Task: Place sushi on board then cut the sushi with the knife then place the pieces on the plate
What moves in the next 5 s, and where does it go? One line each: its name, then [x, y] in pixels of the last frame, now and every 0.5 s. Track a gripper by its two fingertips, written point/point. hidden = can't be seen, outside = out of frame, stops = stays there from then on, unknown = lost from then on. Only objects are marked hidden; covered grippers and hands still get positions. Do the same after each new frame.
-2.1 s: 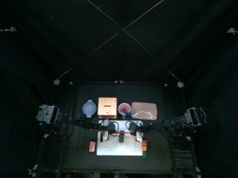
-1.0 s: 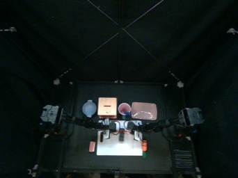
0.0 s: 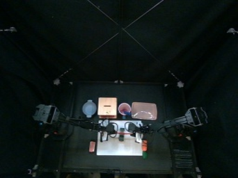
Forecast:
red knife: [123, 133] [123, 134] [123, 135] [123, 136] [123, 137] [123, 137] [123, 138] [123, 139] [123, 140] stops
left gripper: [116, 132]/[116, 134] [116, 133]/[116, 135] [116, 133]/[116, 135] [116, 134]/[116, 136] [116, 135]/[116, 137] [115, 135]/[115, 137] [116, 136]/[115, 139] [116, 138]/[116, 140] [116, 138]/[115, 141] stops
right gripper: [131, 133]/[131, 135] [130, 134]/[130, 136] [130, 134]/[130, 137] [130, 135]/[130, 138] [130, 136]/[130, 138] [130, 136]/[130, 139] [130, 138]/[130, 140] [130, 139]/[130, 141] [130, 140]/[130, 142] stops

